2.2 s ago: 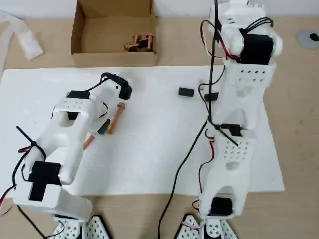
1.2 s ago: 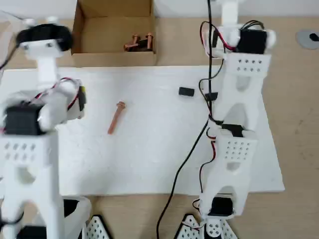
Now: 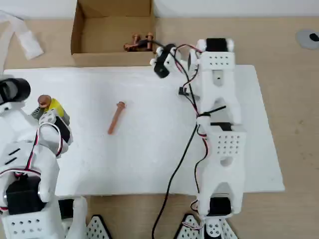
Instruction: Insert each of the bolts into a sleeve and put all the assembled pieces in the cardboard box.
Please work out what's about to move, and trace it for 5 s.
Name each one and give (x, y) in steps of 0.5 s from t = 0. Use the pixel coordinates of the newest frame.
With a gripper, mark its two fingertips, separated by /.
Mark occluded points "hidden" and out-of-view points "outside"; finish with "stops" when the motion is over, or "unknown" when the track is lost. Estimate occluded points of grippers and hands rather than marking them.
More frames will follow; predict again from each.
copper bolt: (49, 104) (49, 105) (49, 106) (49, 106) (49, 105) (48, 105) (59, 98) (79, 88) (114, 93) (118, 101) (115, 106)
black sleeve: (186, 92) hidden hidden hidden hidden hidden hidden (146, 116) (135, 119) stops
left gripper: (42, 105)/(51, 100) (42, 106)/(52, 101) (41, 107)/(51, 101) (41, 107)/(51, 101) (41, 106)/(51, 100) (39, 105)/(50, 99) (49, 99)/(61, 93) (65, 89)/(80, 83) (99, 93)/(115, 90) (103, 98)/(120, 97) (101, 100)/(118, 100)
right gripper: (200, 81)/(194, 97) (191, 84)/(186, 98) (188, 86)/(184, 99) (188, 86)/(184, 99) (188, 80)/(184, 88) (182, 78)/(176, 85) (169, 91)/(160, 97) (153, 110)/(142, 114) (140, 115)/(129, 122) stops

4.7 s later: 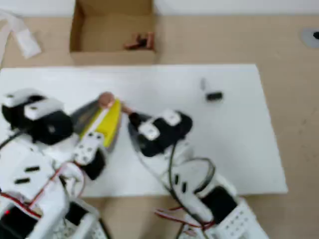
copper bolt: (116, 105) (114, 107) (117, 109) (119, 112) (119, 116) (123, 113) (127, 112) (125, 108) (127, 108) stops
left gripper: (102, 99)/(118, 99) (101, 101)/(118, 101) (104, 102)/(121, 102) (106, 104)/(123, 104) (107, 108)/(124, 108) (110, 105)/(126, 106) (115, 104)/(131, 105) (113, 101)/(129, 101) (116, 101)/(131, 101) (117, 106)/(133, 107) (117, 116)/(136, 120)

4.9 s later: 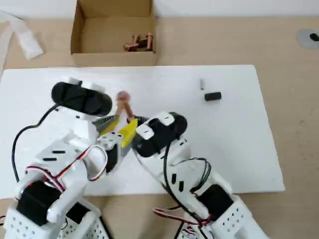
copper bolt: (127, 107) (137, 119) (161, 76) (157, 46) hidden hidden hidden hidden (143, 44) stops
black sleeve: (133, 121) (139, 126) (162, 82) hidden hidden hidden hidden hidden (141, 49) stops
left gripper: (118, 116)/(137, 119) (111, 116)/(133, 120) (108, 114)/(125, 116) (96, 109)/(111, 110) (89, 112)/(105, 114) (90, 116)/(105, 118) (90, 116)/(105, 118) (96, 113)/(111, 116) (102, 110)/(117, 113) (106, 108)/(121, 110) (109, 106)/(124, 107)
right gripper: (138, 117)/(130, 126) (143, 118)/(134, 126) (167, 77)/(157, 82) (163, 48)/(153, 52) (152, 38)/(143, 42) (151, 38)/(141, 41) (150, 38)/(138, 42) (174, 40)/(161, 42) (199, 42)/(184, 43) (208, 43)/(192, 44) (213, 44)/(197, 45)

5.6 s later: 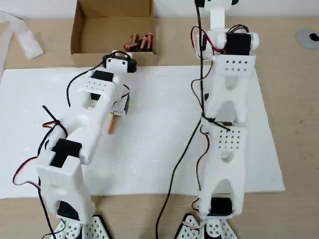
copper bolt: (115, 118) (111, 114) (104, 118) (96, 125) (91, 127) (88, 125) (85, 127) (84, 131) (82, 134) (79, 138) (78, 138)
left gripper: (113, 103)/(128, 103) (109, 106)/(118, 106) (103, 110)/(111, 111) (96, 115)/(105, 116) (90, 121)/(99, 121) (85, 124)/(94, 124) (81, 125)/(91, 126) (80, 129)/(90, 130) (78, 132)/(88, 133) (77, 134)/(86, 135) (76, 134)/(85, 135)
right gripper: (219, 45)/(203, 46) (219, 45)/(203, 46) (219, 58)/(205, 61) (219, 79)/(207, 86) (218, 86)/(209, 99) (217, 85)/(210, 101) (216, 87)/(211, 102) (215, 88)/(211, 103) (214, 90)/(211, 102) (214, 91)/(212, 100) (212, 86)/(209, 95)

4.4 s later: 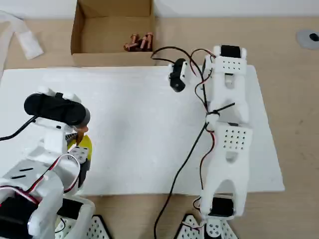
copper bolt: (79, 137) (79, 138) (77, 136) (77, 130) (78, 108) (95, 100) (115, 96) (131, 94) (133, 97) (139, 94) (140, 90)
black sleeve: hidden hidden hidden hidden hidden hidden hidden (161, 102) (156, 105) (153, 107) (153, 107)
left gripper: (77, 134)/(86, 135) (76, 134)/(86, 135) (74, 133)/(84, 134) (73, 128)/(83, 127) (74, 105)/(84, 103) (90, 96)/(101, 95) (110, 90)/(122, 90) (126, 86)/(138, 87) (127, 89)/(140, 91) (131, 86)/(144, 85) (131, 81)/(144, 80)
right gripper: (214, 92)/(212, 101) (213, 90)/(211, 99) (206, 73)/(201, 80) (204, 60)/(195, 66) (217, 63)/(204, 69) (203, 74)/(190, 79) (183, 86)/(170, 92) (167, 97)/(154, 102) (162, 99)/(149, 105) (158, 101)/(147, 109) (158, 101)/(147, 109)

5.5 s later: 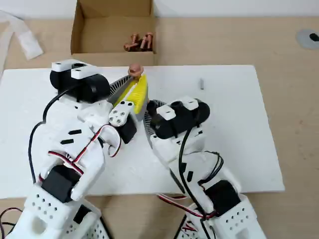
copper bolt: (141, 87) (143, 88) (145, 90) (148, 95) (151, 103) hidden (138, 40) hidden hidden hidden hidden
left gripper: (132, 76)/(145, 75) (134, 77)/(146, 76) (136, 79)/(148, 79) (137, 87)/(150, 87) (133, 97)/(152, 98) (110, 101)/(133, 101) (62, 105)/(83, 99) (62, 110)/(83, 105) (62, 116)/(83, 112) (62, 121)/(83, 118) (61, 126)/(83, 124)
right gripper: (158, 101)/(147, 110) (158, 102)/(147, 110) (159, 102)/(147, 111) (159, 103)/(148, 111) (160, 106)/(149, 114) (163, 89)/(153, 94) (145, 41)/(134, 47) (142, 39)/(132, 45) (140, 38)/(130, 43) (140, 36)/(129, 41) (147, 34)/(134, 40)

